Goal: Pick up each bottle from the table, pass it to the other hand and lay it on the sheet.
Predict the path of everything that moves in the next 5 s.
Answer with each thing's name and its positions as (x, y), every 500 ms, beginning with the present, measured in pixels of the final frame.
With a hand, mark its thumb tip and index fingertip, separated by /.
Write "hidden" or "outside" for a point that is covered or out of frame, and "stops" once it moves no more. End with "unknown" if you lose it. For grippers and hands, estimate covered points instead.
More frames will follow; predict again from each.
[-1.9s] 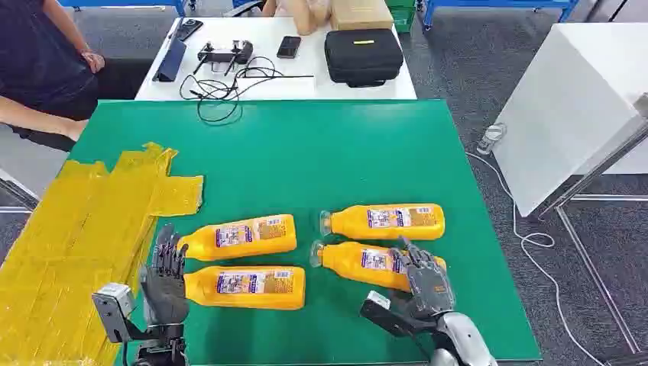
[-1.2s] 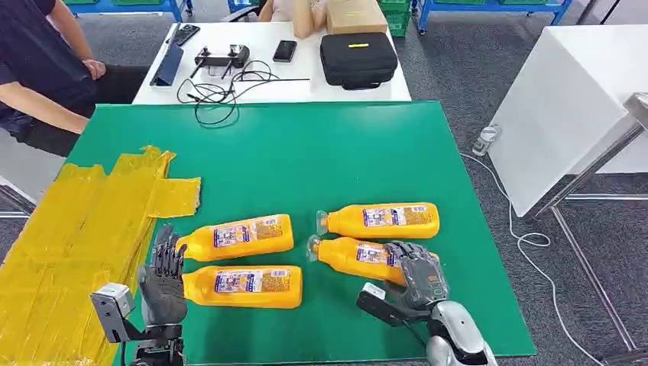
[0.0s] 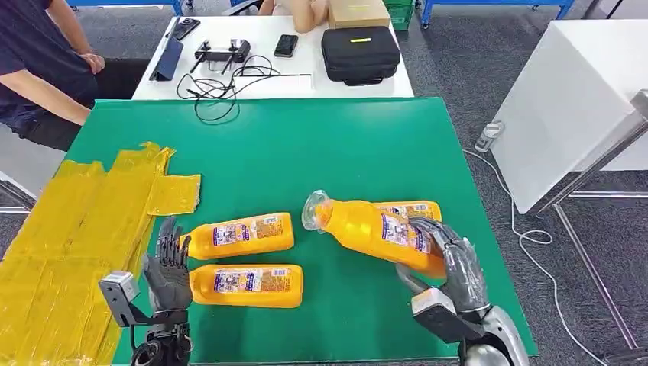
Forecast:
orange detergent bottle: (379, 234) (346, 210) (317, 190) (264, 182) (225, 183) (201, 207) (187, 229) (179, 232) (177, 231) (146, 229) (107, 228)
left robot hand: (187, 239)/(171, 217) (206, 251)/(198, 222) (228, 261)/(224, 225) (248, 255)/(237, 216) (255, 248)/(241, 206) (244, 240)/(226, 198) (231, 249)/(210, 200) (222, 248)/(201, 205) (221, 247)/(200, 203) (179, 248)/(153, 205) (126, 251)/(96, 207)
right robot hand: (399, 267)/(410, 220) (368, 242)/(379, 196) (341, 222)/(350, 176) (295, 217)/(303, 169) (262, 220)/(268, 170) (247, 244)/(243, 193) (234, 269)/(228, 213) (224, 275)/(221, 214) (218, 283)/(228, 207) (257, 280)/(259, 201) (308, 274)/(297, 195)
human hand on the left: (96, 111)/(95, 124) (97, 111)/(95, 124) (97, 111)/(95, 124) (98, 110)/(97, 123) (116, 90)/(128, 98) (136, 15)/(153, 16) (120, 54)/(133, 68) (118, 84)/(130, 90) (122, 38)/(139, 47) (118, 49)/(132, 58) (111, 74)/(122, 83)
human hand on the right: (93, 71)/(102, 67) (92, 71)/(101, 66) (91, 71)/(100, 66) (91, 71)/(100, 66) (104, 56)/(116, 58) (134, 14)/(157, 14) (120, 54)/(135, 65) (109, 81)/(126, 83) (126, 21)/(146, 21) (124, 34)/(143, 34) (117, 64)/(134, 65)

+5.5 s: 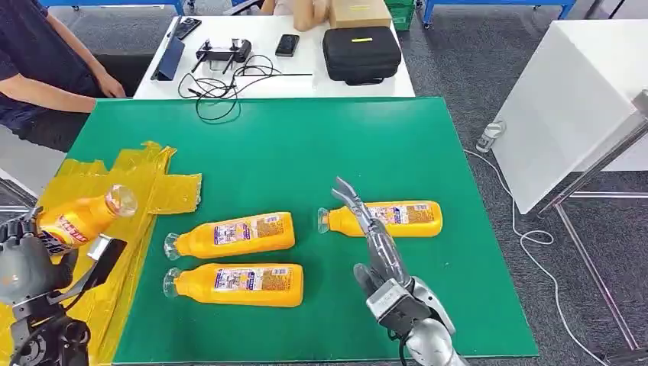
orange detergent bottle: (69, 226) (67, 230) (93, 235) (118, 240) (124, 240) (113, 222) (102, 204) (90, 154) (94, 68) (141, 74) (142, 75)
orange detergent bottle: (236, 285) (236, 285) (236, 285) (236, 285) (236, 285) (236, 285) (236, 285) (236, 285) (238, 283) (244, 279) (256, 280)
left robot hand: (74, 253)/(38, 209) (80, 250)/(47, 211) (110, 252)/(81, 213) (140, 254)/(115, 214) (145, 255)/(122, 214) (129, 235)/(104, 207) (112, 215)/(87, 199) (111, 213)/(90, 200) (103, 221)/(84, 209) (102, 223)/(84, 212) (96, 232)/(78, 221)
right robot hand: (358, 268)/(335, 190) (363, 256)/(339, 181) (360, 249)/(335, 181) (356, 242)/(330, 180) (309, 277)/(294, 217) (270, 295)/(259, 227) (232, 313)/(224, 238) (230, 323)/(223, 257) (223, 331)/(229, 271) (224, 322)/(237, 267) (251, 301)/(250, 261)
human hand on the left: (105, 99)/(111, 108) (105, 99)/(111, 108) (105, 99)/(111, 108) (105, 99)/(111, 108) (100, 74)/(107, 81) (100, 104)/(111, 114) (99, 134)/(115, 148) (80, 140)/(92, 159) (99, 77)/(112, 87) (143, 86)/(161, 95) (110, 74)/(124, 81)
human hand on the right: (109, 95)/(125, 97) (110, 95)/(127, 97) (111, 95)/(127, 97) (111, 95)/(127, 97) (112, 95)/(129, 98) (113, 96)/(130, 99) (114, 97)/(131, 99) (112, 95)/(128, 96) (112, 95)/(128, 97) (114, 88)/(130, 95) (123, 35)/(142, 38)

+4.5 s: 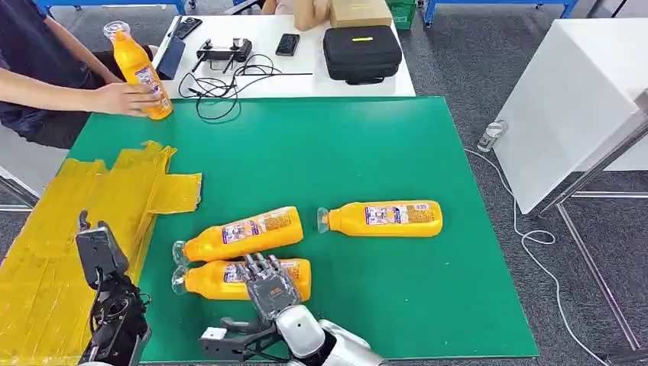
orange detergent bottle: (244, 279) (256, 280) (257, 281) (257, 285) (257, 286) (259, 282) (236, 281) (270, 249) (276, 234) (206, 164) (196, 172)
left robot hand: (102, 223)/(84, 212) (96, 232)/(78, 221) (90, 234)/(73, 223) (85, 234)/(69, 224) (82, 235)/(66, 226) (80, 234)/(65, 223) (99, 230)/(81, 211) (108, 222)/(86, 204) (139, 213)/(117, 194) (197, 195)/(172, 165) (207, 202)/(184, 170)
right robot hand: (224, 322)/(237, 267) (251, 301)/(250, 261) (252, 300)/(249, 263) (255, 319)/(246, 265) (257, 320)/(246, 266) (257, 307)/(249, 262) (245, 302)/(237, 260) (275, 269)/(278, 225) (280, 254)/(288, 209) (219, 198)/(225, 150) (208, 204)/(212, 157)
human hand on the left: (143, 86)/(161, 95) (110, 74)/(124, 81) (105, 103)/(109, 114) stops
human hand on the right: (114, 88)/(130, 95) (123, 35)/(142, 38) (122, 87)/(136, 96) (119, 91)/(133, 97) stops

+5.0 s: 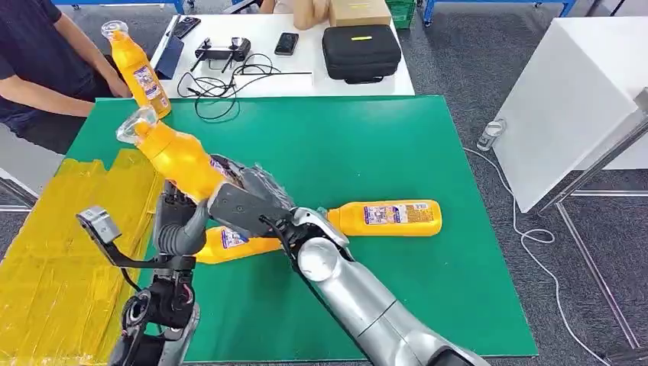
orange detergent bottle: (196, 172) (201, 185) (191, 211) (180, 233) (165, 231) (130, 223) (95, 215) (69, 216) (80, 232) (116, 244) (128, 253)
left robot hand: (207, 202)/(184, 170) (207, 202)/(180, 173) (196, 212)/(165, 191) (183, 222)/(151, 208) (174, 219)/(139, 203) (152, 212)/(111, 186) (131, 204)/(83, 169) (115, 204)/(70, 162) (126, 219)/(97, 174) (158, 237)/(138, 191) (174, 251)/(146, 203)
right robot hand: (208, 204)/(212, 157) (205, 211)/(214, 166) (193, 235)/(202, 190) (182, 256)/(189, 211) (197, 249)/(201, 204) (236, 230)/(234, 183) (275, 212)/(267, 161) (297, 200)/(285, 149) (285, 201)/(271, 150) (263, 202)/(247, 154) (252, 203)/(236, 154)
human hand on the left: (103, 100)/(107, 111) (108, 95)/(117, 102) (113, 74)/(127, 89) (111, 71)/(124, 90) (102, 95)/(112, 104) stops

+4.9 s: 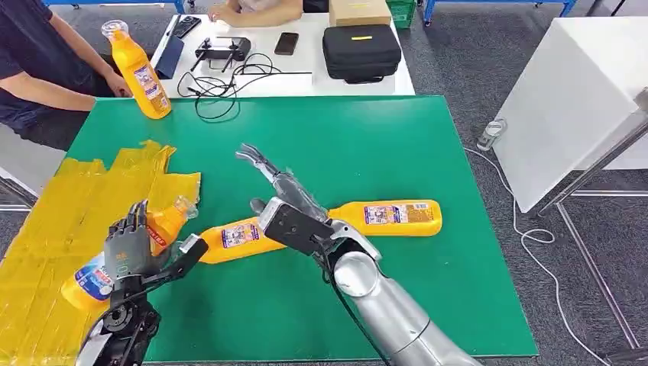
orange detergent bottle: (129, 256) (127, 243) (129, 249) (129, 247) (119, 214) (114, 166) (106, 119) (107, 100) (114, 96) stops
orange detergent bottle: (240, 237) (248, 235) (253, 234) (258, 233) (259, 227) (261, 225) (261, 224) (263, 225) (267, 226) (271, 227) (272, 229)
left robot hand: (172, 249)/(145, 201) (179, 259)/(149, 212) (129, 234)/(92, 198) (90, 212)/(49, 185) (101, 207)/(60, 173) (119, 195)/(84, 156) (133, 189)/(102, 148) (141, 189)/(113, 146) (145, 190)/(120, 145) (142, 193)/(118, 145) (141, 194)/(118, 145)
right robot hand: (253, 202)/(237, 154) (247, 206)/(233, 158) (262, 223)/(257, 181) (275, 236)/(277, 200) (278, 240)/(284, 205) (279, 244)/(284, 205) (271, 252)/(268, 206) (277, 256)/(271, 208) (293, 253)/(287, 210) (300, 251)/(292, 212) (301, 254)/(294, 214)
human hand on the left: (103, 98)/(108, 108) (109, 93)/(122, 99) (105, 124)/(118, 134) (101, 148)/(113, 161) (92, 141)/(107, 154) (91, 138)/(101, 160) (102, 129)/(114, 148) (111, 119)/(129, 138) (114, 118)/(131, 140) (110, 112)/(122, 130) (104, 100)/(113, 111)

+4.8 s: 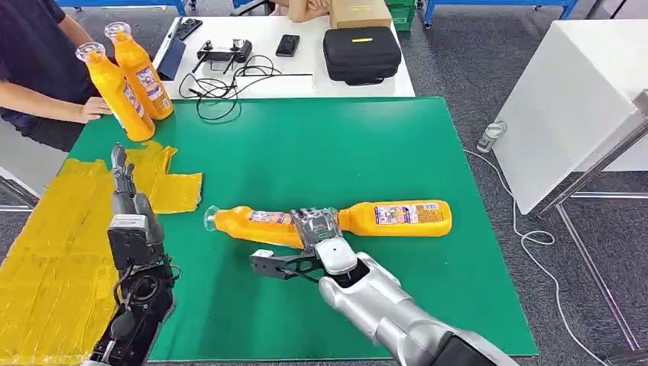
orange detergent bottle: (271, 227) (272, 233) (274, 233) (274, 218) (275, 202) (273, 186) (260, 169) (249, 165) (238, 161) (221, 166) (195, 185)
left robot hand: (142, 194)/(118, 145) (140, 195)/(117, 145) (139, 194)/(119, 145) (148, 188)/(129, 149) (156, 182)/(140, 153) (165, 179)/(150, 158) (176, 188)/(158, 168) (191, 186)/(174, 167) (207, 185)/(190, 165) (210, 187)/(195, 166) (195, 195)/(183, 170)
right robot hand: (301, 252)/(293, 212) (302, 256)/(297, 216) (304, 257)/(300, 216) (305, 245)/(304, 205) (306, 233)/(308, 193) (305, 221)/(309, 180) (297, 211)/(301, 164) (285, 210)/(291, 162) (273, 209)/(280, 160) (259, 216)/(266, 165) (241, 235)/(244, 182)

